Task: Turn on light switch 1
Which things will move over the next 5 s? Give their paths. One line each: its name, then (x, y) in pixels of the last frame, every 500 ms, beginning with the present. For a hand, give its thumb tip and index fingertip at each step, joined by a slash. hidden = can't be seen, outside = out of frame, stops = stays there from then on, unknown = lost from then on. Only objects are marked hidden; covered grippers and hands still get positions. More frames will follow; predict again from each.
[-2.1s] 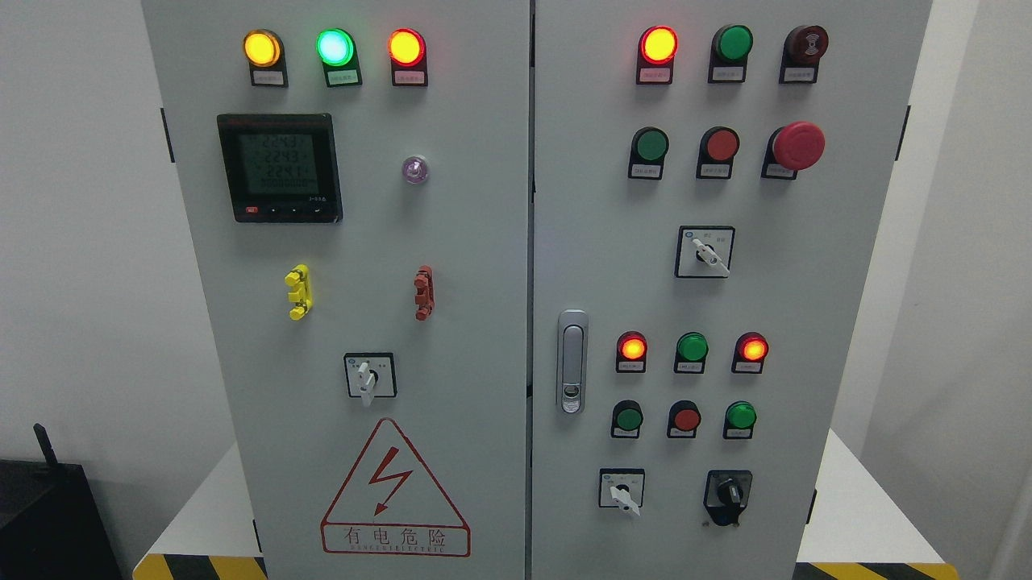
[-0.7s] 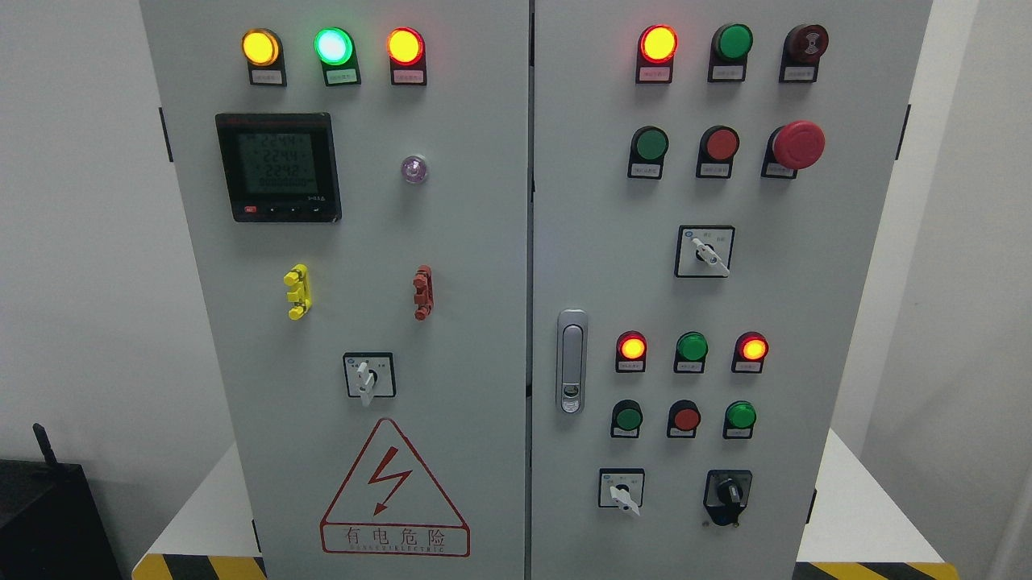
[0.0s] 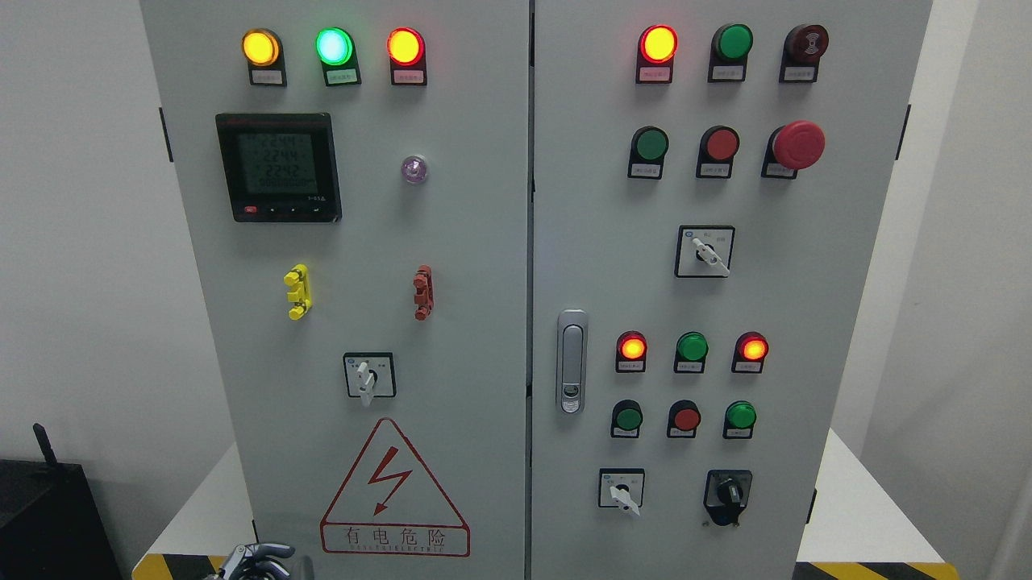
grey robot hand: (306, 559)/(292, 551) (335, 520)/(322, 519) (356, 501)/(342, 502) (369, 485)/(354, 488) (376, 463)/(359, 465) (378, 435)/(358, 437) (377, 413)/(356, 417) (376, 399)/(353, 403) (376, 390)/(348, 393) stops

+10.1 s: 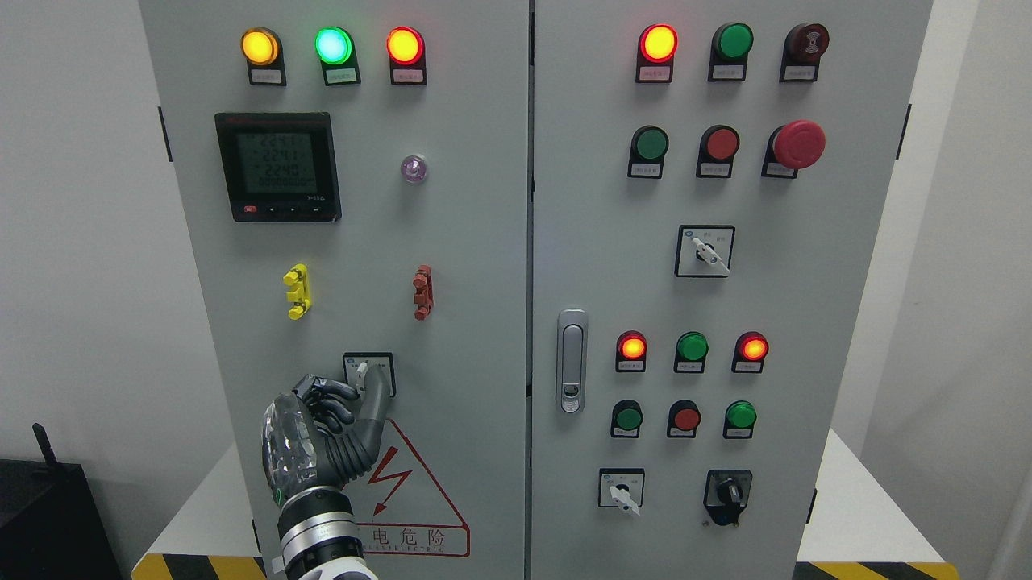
grey robot hand: (374, 367)/(358, 395) (373, 367)/(359, 395) (370, 367)/(360, 395) (364, 367)/(361, 393) (359, 365)/(362, 392) (366, 363)/(361, 392) (375, 362)/(360, 394) (376, 366)/(360, 399) (376, 372)/(360, 405) (376, 379)/(358, 414) (383, 393)/(364, 423)

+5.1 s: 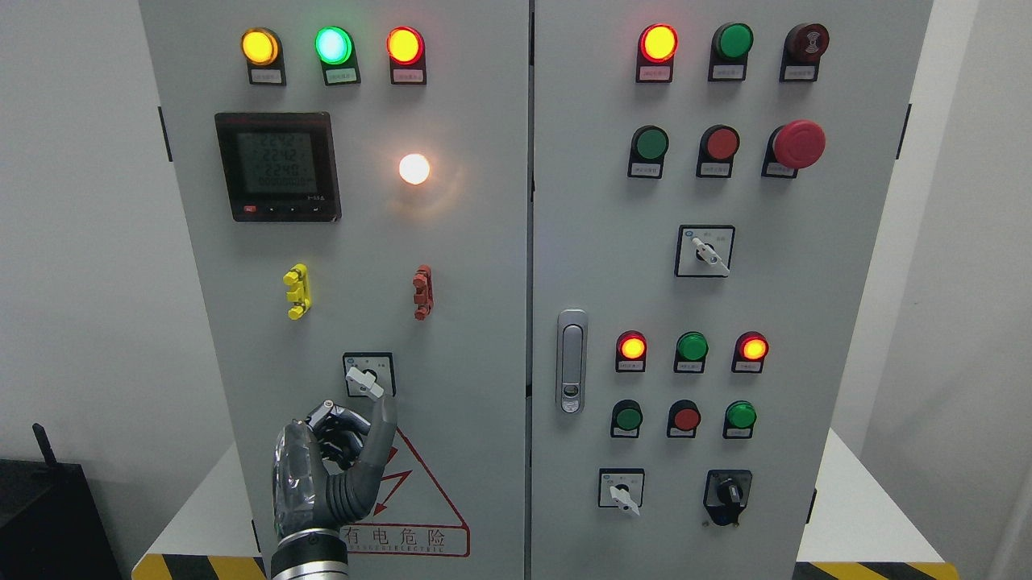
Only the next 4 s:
grey robot hand: (385, 396)/(366, 425) (327, 472)/(311, 485) (268, 547)/(255, 544) outside outside outside outside outside outside

